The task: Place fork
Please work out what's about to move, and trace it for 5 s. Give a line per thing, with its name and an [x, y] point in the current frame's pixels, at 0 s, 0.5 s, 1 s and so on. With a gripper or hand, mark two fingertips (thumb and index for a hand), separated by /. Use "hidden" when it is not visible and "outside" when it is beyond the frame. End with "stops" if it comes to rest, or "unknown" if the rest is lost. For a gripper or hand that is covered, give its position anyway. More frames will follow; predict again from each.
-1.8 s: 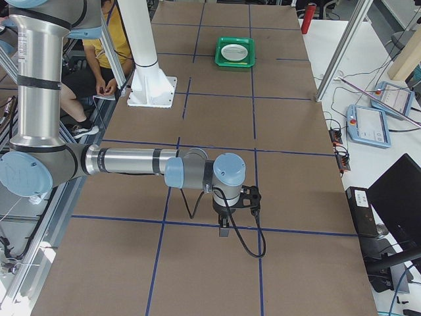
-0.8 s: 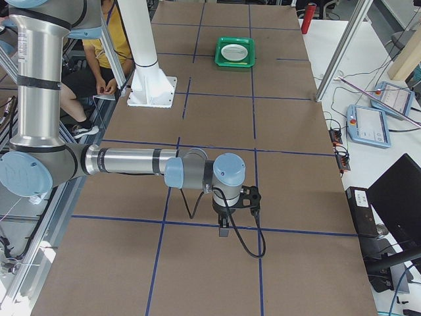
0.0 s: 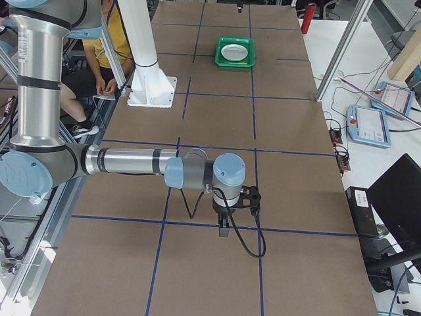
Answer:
pale plastic fork: [234, 51] [234, 51] [234, 51] [234, 51] [234, 51] [234, 51] [234, 51] [235, 48] [235, 43] [236, 38] [236, 39]
robot's left gripper: [240, 13]/[238, 17] [238, 33]/[236, 38] [237, 42]/[235, 47] [235, 47]/[233, 52] [236, 51]/[234, 56] [235, 52]/[234, 56] [235, 53]/[234, 56] [235, 54]/[235, 55] [237, 48]/[237, 49] [237, 39]/[236, 40] [237, 42]/[237, 43]

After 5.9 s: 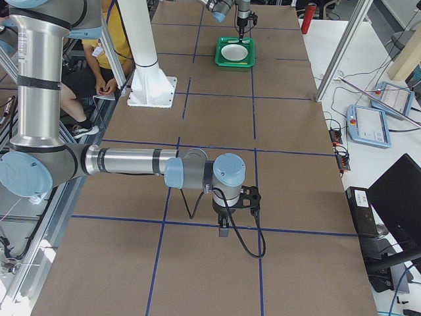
hand on the left: [105, 90]/[101, 94] [105, 89]/[102, 93] [105, 88]/[103, 92] [105, 88]/[103, 92] [105, 88]/[103, 92] [105, 89]/[103, 93] [105, 91]/[103, 94] [105, 91]/[103, 95] [102, 84]/[100, 88] [98, 73]/[95, 78] outside
robot's left gripper: [238, 44]/[238, 45] [238, 44]/[238, 45] [239, 43]/[239, 45] [239, 36]/[239, 39] [243, 14]/[241, 20] outside/[243, 2] outside outside stops

